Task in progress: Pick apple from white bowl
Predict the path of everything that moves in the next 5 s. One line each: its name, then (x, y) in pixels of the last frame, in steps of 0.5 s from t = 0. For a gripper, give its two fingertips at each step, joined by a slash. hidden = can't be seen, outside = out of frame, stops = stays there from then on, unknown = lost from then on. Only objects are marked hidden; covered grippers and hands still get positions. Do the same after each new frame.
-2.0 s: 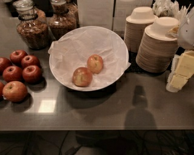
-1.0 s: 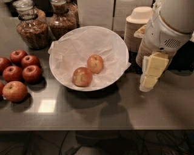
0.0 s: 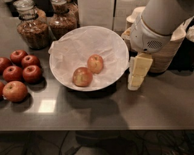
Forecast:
robot gripper with yellow fingers: (133, 89)/(122, 36) (124, 87)/(112, 37) (118, 85)/(105, 36) (109, 82)/(94, 36) (106, 80)/(92, 38) (103, 84)/(87, 40) (95, 87)/(79, 48) (94, 86)/(78, 49) (93, 84)/(77, 48) (93, 80)/(77, 44) (97, 72)/(79, 34)

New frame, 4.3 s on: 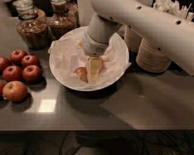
robot gripper with yellow fingers: (92, 83)/(77, 47) (96, 75)/(78, 37) (99, 67)/(79, 27) (102, 62)/(82, 22) (104, 64)/(85, 27) (105, 66)/(89, 32) (104, 70)/(89, 38) (101, 75)/(86, 45) (101, 76)/(87, 45) (99, 75)/(85, 47) (95, 76)/(85, 54)

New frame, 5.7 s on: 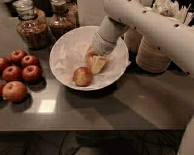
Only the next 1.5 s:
small red-yellow apple: (95, 63) (95, 63) (91, 58) (87, 53)
large red-green apple: (83, 77) (83, 77) (86, 77) (90, 78)
white paper liner: (90, 64) (90, 64) (88, 60) (86, 57)
robot gripper with yellow fingers: (94, 74)/(86, 56) (94, 74)/(86, 57) (91, 69)/(82, 52) (88, 64)/(77, 47)

